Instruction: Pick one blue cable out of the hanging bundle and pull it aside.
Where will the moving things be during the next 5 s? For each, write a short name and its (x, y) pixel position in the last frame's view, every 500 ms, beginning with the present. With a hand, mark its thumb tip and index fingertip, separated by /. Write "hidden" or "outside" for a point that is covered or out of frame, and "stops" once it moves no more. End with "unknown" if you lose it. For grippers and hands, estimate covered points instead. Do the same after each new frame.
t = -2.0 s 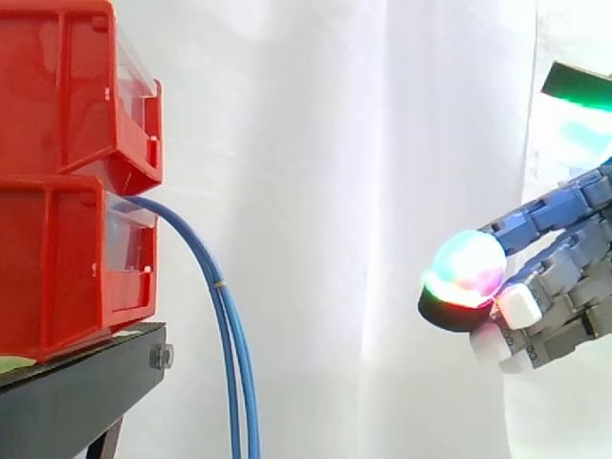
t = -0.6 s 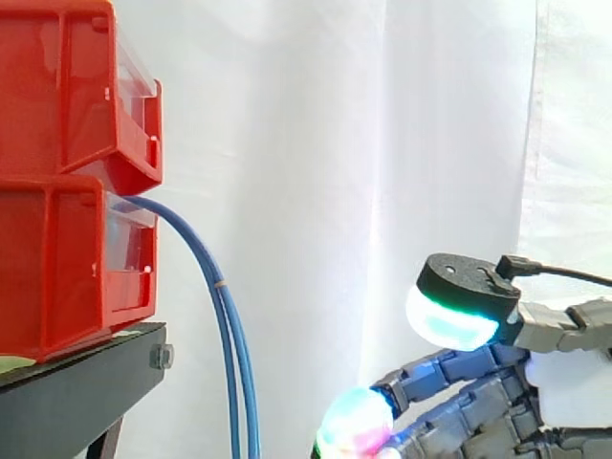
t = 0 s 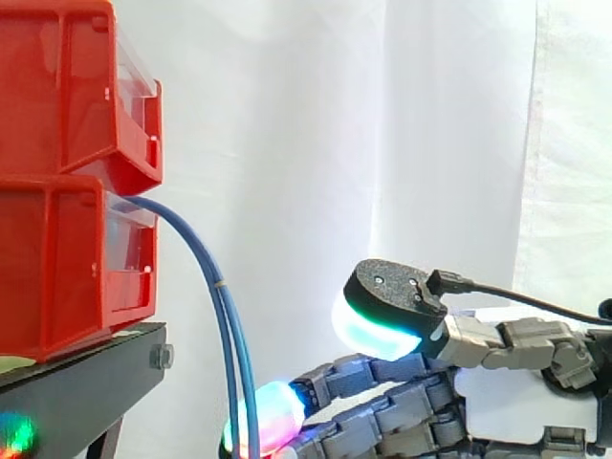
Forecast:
blue cable with orange mark: (227, 295) (227, 295) (229, 294) (240, 295) (252, 297) (267, 294) (289, 273) (306, 259) (317, 251) (327, 245) (337, 239)
blue cable: (217, 301) (217, 301) (218, 300) (232, 301) (247, 301) (263, 297) (285, 275) (296, 262) (304, 255) (316, 247) (328, 240)
blue cable: (227, 298) (227, 298) (229, 297) (242, 297) (254, 297) (270, 293) (293, 273) (307, 260) (316, 253) (327, 248) (338, 242)
robot hand with glowing fingertips: (358, 329)/(258, 423) (323, 360)/(210, 432) (318, 351)/(207, 419) (306, 331)/(213, 387) (294, 311)/(220, 356) (287, 285)/(227, 322) (296, 235)/(241, 281) (297, 212)/(249, 254) (294, 203)/(257, 242) (294, 191)/(267, 234) (294, 179)/(277, 225)

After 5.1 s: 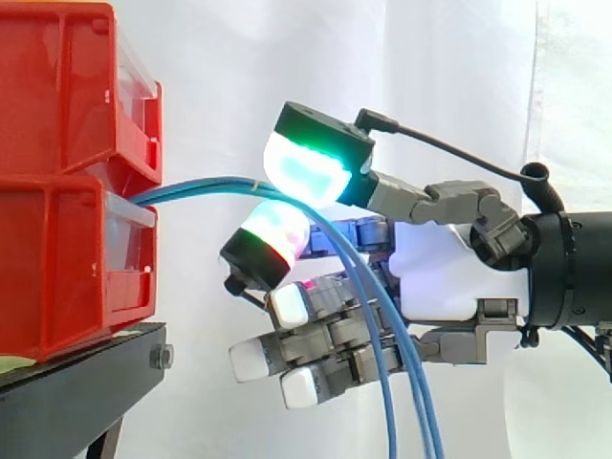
blue cable with orange mark: (339, 238) (324, 241) (324, 237) (331, 226) (340, 215) (345, 215) (346, 216) (340, 233) (344, 230) (357, 224) (340, 218)
blue cable: (331, 238) (320, 240) (318, 238) (326, 229) (328, 220) (312, 234) (284, 264) (231, 292) (229, 293) stops
blue cable: (340, 241) (321, 240) (322, 238) (331, 229) (338, 219) (340, 218) (341, 219) (333, 235) (327, 243) (264, 288) (231, 290)
robot hand with glowing fingertips: (294, 177)/(279, 224) (305, 200)/(274, 231) (311, 198)/(271, 225) (302, 163)/(278, 213) (310, 166)/(286, 201) (316, 168)/(283, 200) (312, 147)/(280, 198) (301, 174)/(281, 218) (311, 185)/(290, 217) (324, 208)/(287, 205) (313, 165)/(286, 207)

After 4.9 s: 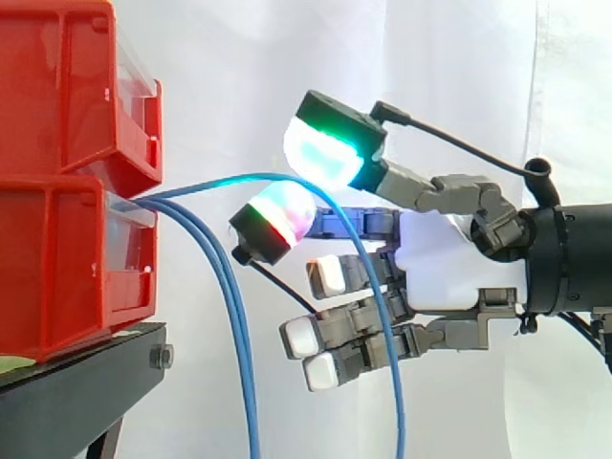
blue cable with orange mark: (341, 216) (335, 225) (330, 234) (330, 240) (348, 236) (364, 245) (350, 283) (336, 320) (313, 337) (275, 324) (237, 310)
blue cable: (226, 295) (223, 296) (221, 297) (220, 297) (220, 298) (219, 298) (218, 299) (217, 299) (216, 300) (213, 301) (210, 302)
robot hand with glowing fingertips: (314, 163)/(286, 205) (309, 175)/(284, 215) (305, 188)/(283, 226) (303, 195)/(285, 232) (320, 197)/(307, 234) (355, 226)/(346, 262) (382, 288)/(374, 323) (408, 351)/(402, 383) (425, 388)/(419, 420) outside outside

